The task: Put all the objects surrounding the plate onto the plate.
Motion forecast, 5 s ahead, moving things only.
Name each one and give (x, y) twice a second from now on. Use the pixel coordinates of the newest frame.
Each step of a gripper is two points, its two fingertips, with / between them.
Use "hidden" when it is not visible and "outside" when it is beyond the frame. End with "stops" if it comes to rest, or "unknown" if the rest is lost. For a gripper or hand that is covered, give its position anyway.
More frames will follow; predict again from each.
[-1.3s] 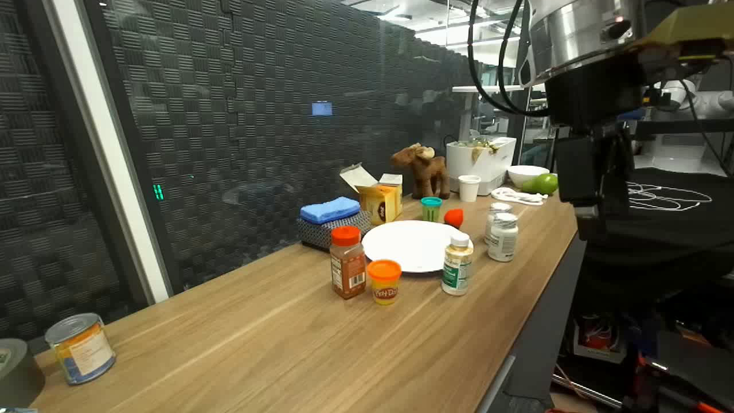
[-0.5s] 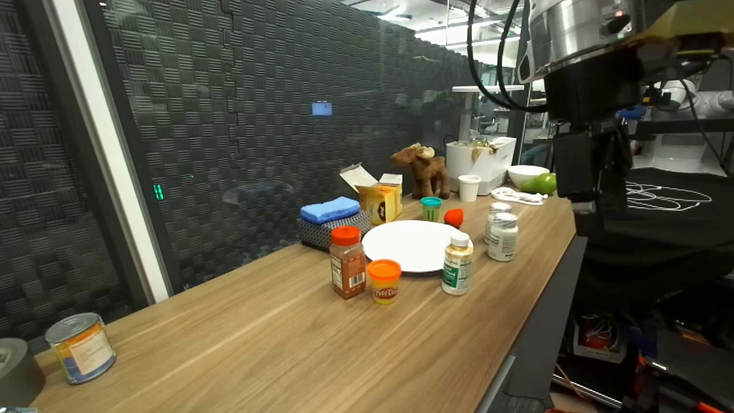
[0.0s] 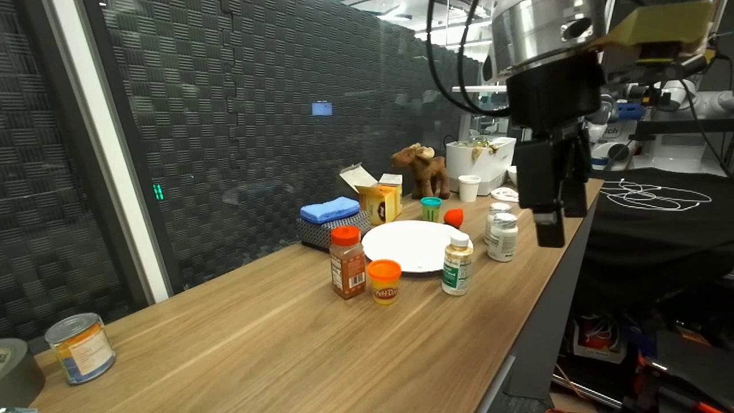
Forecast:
spice bottle with red lid: (347, 263) (347, 263) (347, 263) (347, 263) (347, 263) (349, 263) (351, 253) (367, 225) (382, 211) (389, 230) (391, 232)
gripper: (576, 216)/(554, 244) (425, 227)/(379, 252) (372, 228)/(322, 246) (367, 216)/(320, 235) (368, 230)/(323, 252) (361, 232)/(330, 246) (357, 224)/(332, 234) (372, 180)/(346, 185) (395, 190)/(371, 195) (400, 212)/(377, 217) (404, 195)/(362, 203)

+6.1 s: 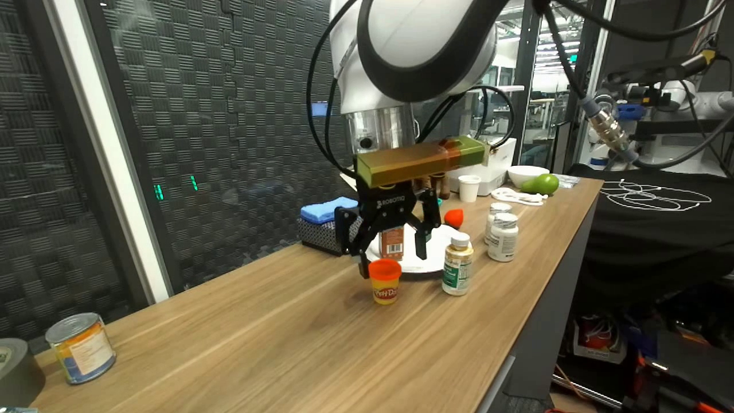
Play-Doh tub with orange lid: (384, 281) (384, 281) (380, 280) (393, 264) (408, 245) stops
gripper: (419, 257)/(367, 275) (407, 269)/(358, 287) (392, 273)/(364, 282) (412, 233)/(384, 238) (427, 231)/(401, 234) (422, 243)/(398, 248) (429, 232)/(389, 239) (459, 211)/(411, 218) (489, 228)/(438, 238) (484, 235)/(435, 244) (469, 248)/(445, 253)

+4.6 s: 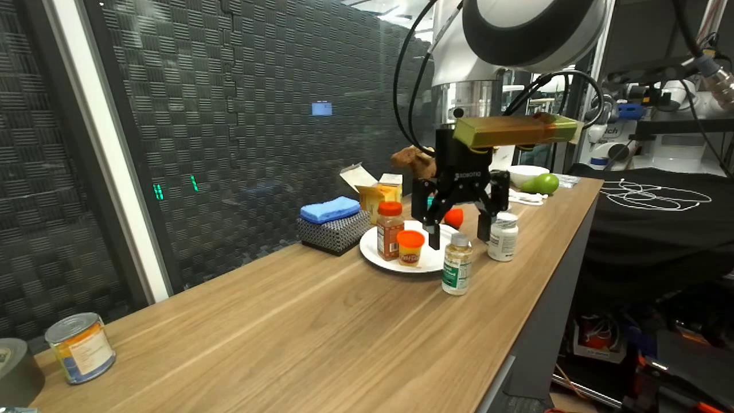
pill bottle with green label: (456, 265) (458, 263) (461, 248) (455, 230) (434, 224) (413, 219) (399, 217) stops
gripper: (482, 239)/(436, 248) (466, 247)/(448, 251) (477, 238)/(461, 242) (471, 208)/(455, 210) (436, 204)/(421, 205) (415, 206)/(401, 206) (406, 210)/(393, 210) (408, 212)/(388, 211) (415, 198)/(374, 193) (432, 166)/(388, 161) (442, 164)/(396, 160)

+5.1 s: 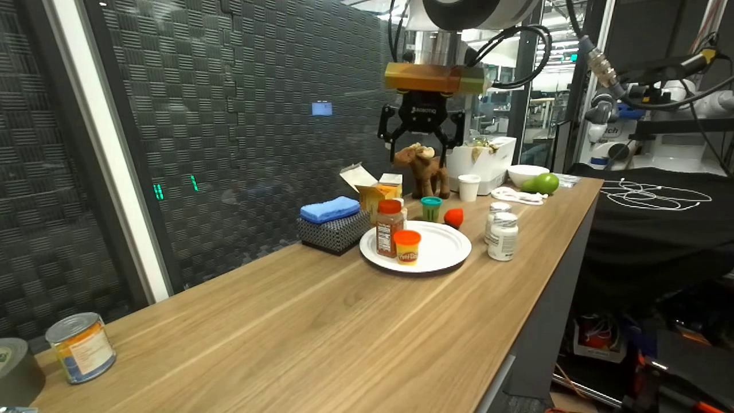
green tub with teal lid: (431, 210) (431, 210) (431, 210) (431, 210) (431, 210) (430, 209) (426, 202) (418, 188) (415, 207) (414, 217) (414, 226)
gripper: (440, 166)/(395, 162) (434, 186)/(397, 181) (441, 181)/(408, 173) (447, 194)/(415, 186) (445, 201)/(415, 192) (442, 209)/(419, 203) (437, 203)/(421, 198) (430, 189)/(413, 184) (428, 210)/(409, 206) (427, 223)/(408, 218) (427, 227)/(404, 219)

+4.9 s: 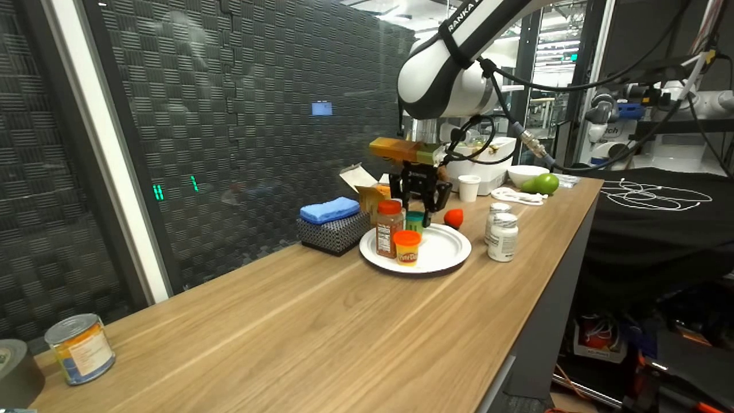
gripper: (426, 227)/(405, 221) (433, 210)/(402, 197) (458, 202)/(428, 190) (473, 210)/(440, 201) (466, 220)/(435, 210) (464, 221)/(445, 215) (450, 203)/(449, 203) (458, 197)/(444, 191) (470, 207)/(437, 199) (477, 227)/(443, 222) (465, 225)/(446, 221)

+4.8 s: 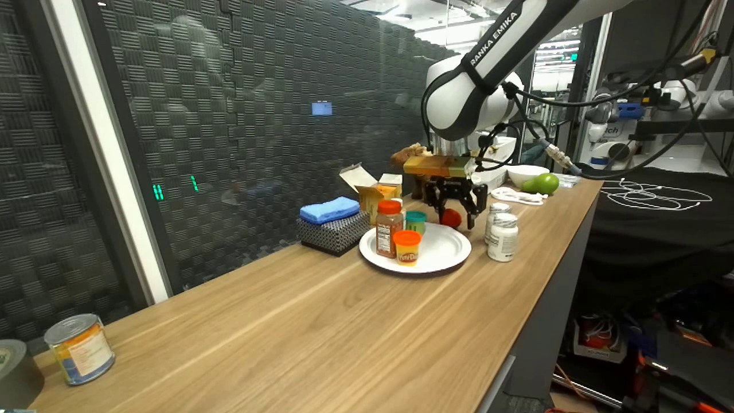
red toy strawberry: (451, 219) (448, 217) (445, 214) (439, 224) (430, 243) stops
gripper: (471, 228)/(444, 223) (461, 213)/(444, 209) (458, 210)/(439, 206) (452, 235)/(430, 231) (444, 237)/(416, 232) (450, 213)/(408, 202) (488, 201)/(444, 189) (531, 211)/(481, 198) (542, 213)/(491, 201) (524, 220)/(477, 206) (517, 223)/(481, 212)

